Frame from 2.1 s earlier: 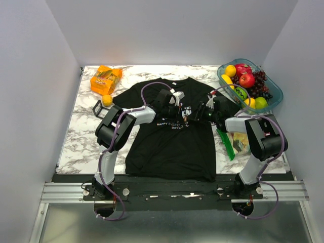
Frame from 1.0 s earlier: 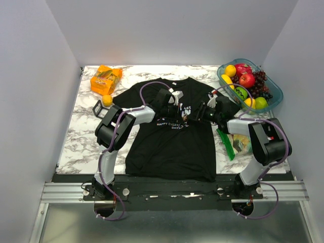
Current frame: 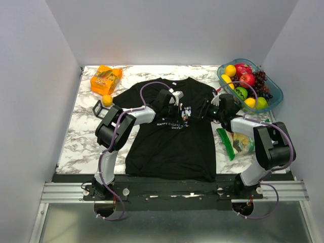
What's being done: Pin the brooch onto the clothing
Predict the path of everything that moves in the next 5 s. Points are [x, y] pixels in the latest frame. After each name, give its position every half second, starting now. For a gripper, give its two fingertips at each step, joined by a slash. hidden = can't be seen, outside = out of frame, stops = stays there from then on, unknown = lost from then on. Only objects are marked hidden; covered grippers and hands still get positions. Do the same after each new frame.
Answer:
robot's right gripper: [191, 114]/[196, 116] [197, 118]/[200, 120] [195, 119]/[197, 120] [193, 121]/[195, 122] [191, 119]/[194, 120] [189, 120]/[191, 120] [188, 118]/[190, 119] stops

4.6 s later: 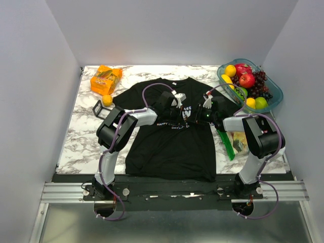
robot's left gripper: [185, 124]/[185, 124] [185, 124]/[185, 124] [185, 125]/[185, 125] [184, 126]/[184, 126] [182, 125]/[185, 125] [171, 107]/[183, 111] [138, 106]/[152, 107] [135, 114]/[147, 115] [141, 115]/[145, 115] [143, 115]/[143, 115] [142, 115]/[142, 115]
robot's right gripper: [186, 119]/[188, 120] [187, 119]/[188, 120] [187, 119]/[188, 120] [188, 116]/[190, 117] [189, 111]/[195, 112] [198, 107]/[208, 107] [201, 110]/[210, 110] [202, 117]/[211, 118] [203, 119]/[210, 120] [204, 119]/[209, 120] [207, 122]/[207, 122]

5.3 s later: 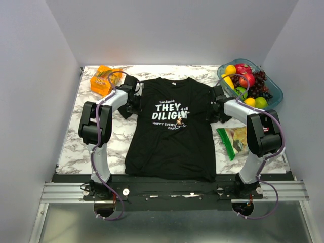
small brooch: [179, 121] [178, 120] [183, 120] [186, 121] stops
robot's left gripper: [139, 114]/[139, 114] [133, 114]/[133, 114] [131, 114]/[131, 114] [127, 108]/[139, 109] [166, 123]/[178, 128] [175, 151]/[183, 155] [174, 159]/[182, 162] [176, 151]/[188, 157] [150, 119]/[164, 121] [111, 102]/[126, 99] [97, 102]/[115, 100]
robot's right gripper: [209, 122]/[209, 122] [213, 122]/[213, 122] [217, 125]/[217, 125] [212, 116]/[221, 118] [190, 102]/[198, 103] [182, 107]/[189, 109] [181, 108]/[187, 110] [181, 106]/[187, 109] [196, 99]/[203, 102] [228, 98]/[236, 102] [239, 108]/[249, 110]

